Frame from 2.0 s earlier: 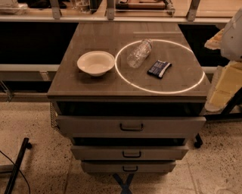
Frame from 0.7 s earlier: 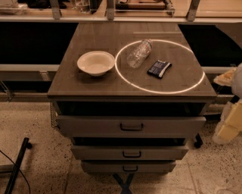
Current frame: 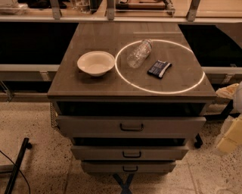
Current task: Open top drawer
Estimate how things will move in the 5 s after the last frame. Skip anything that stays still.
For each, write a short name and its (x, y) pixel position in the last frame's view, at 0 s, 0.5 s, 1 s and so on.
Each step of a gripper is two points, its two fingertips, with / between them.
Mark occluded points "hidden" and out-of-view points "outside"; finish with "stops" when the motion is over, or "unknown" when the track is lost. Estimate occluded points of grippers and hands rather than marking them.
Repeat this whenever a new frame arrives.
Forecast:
robot gripper: (217, 93)/(219, 152) (211, 100)/(217, 155) (203, 105)/(211, 156) (197, 105)/(204, 160) (187, 108)/(191, 166) (178, 109)/(177, 167) (170, 111)/(166, 167) (164, 115)/(157, 168) (159, 113)/(152, 163) (156, 110)/(148, 158) (155, 109)/(146, 154)

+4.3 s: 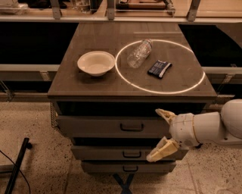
robot gripper: (157, 111)/(149, 159) (155, 109)/(147, 155) (154, 108)/(145, 151) (153, 106)/(144, 149) (152, 106)/(143, 148) (150, 108)/(142, 148) (150, 108)/(141, 149) (150, 109)/(143, 151) (151, 111)/(146, 155) stops

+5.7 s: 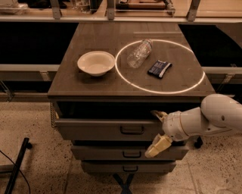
robot gripper: (152, 112)/(146, 155) (152, 112)/(146, 155) (152, 112)/(146, 155) (151, 113)/(145, 151) (150, 114)/(144, 148) (150, 115)/(146, 150) (154, 112)/(149, 156) (160, 107)/(157, 154) (165, 105)/(164, 153) (168, 104)/(168, 153) (167, 107)/(167, 154)

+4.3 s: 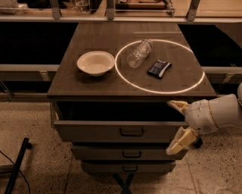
gray top drawer: (131, 124) (131, 124) (131, 124) (131, 124) (131, 124) (131, 128) (132, 130) (132, 130) (132, 132) stops
robot gripper: (168, 103)/(168, 152) (167, 106)/(167, 154) (167, 109)/(167, 156) (166, 112)/(165, 156) (162, 118)/(161, 150) (160, 124)/(159, 146) (160, 127)/(160, 147) (162, 129)/(163, 152) (164, 134)/(167, 158) (166, 135)/(168, 157) (164, 130)/(166, 153)

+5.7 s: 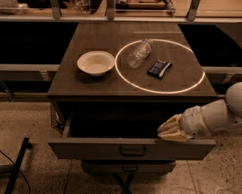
gray top drawer: (132, 134) (132, 134) (132, 134) (132, 134) (132, 135) (132, 136) (132, 139) (132, 142) (132, 145) stops
robot gripper: (158, 130)/(159, 135) (157, 129)/(157, 132) (155, 127)/(155, 130) (156, 130)/(156, 132) (157, 132)/(157, 135) (158, 135)/(158, 138) (159, 140)/(160, 143) (162, 146)/(163, 149) (164, 149)/(165, 153) (164, 148)/(165, 152) (161, 145)/(162, 149)

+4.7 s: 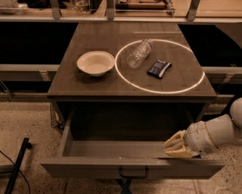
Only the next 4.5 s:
robot gripper: (164, 146)/(165, 150) (159, 144)/(160, 148) (158, 145)/(159, 149) (159, 148)/(161, 152) (163, 151)/(164, 154) (165, 152)/(167, 155) (166, 146)/(167, 150) (167, 140)/(168, 143) (171, 134)/(173, 137) (180, 124)/(182, 128)

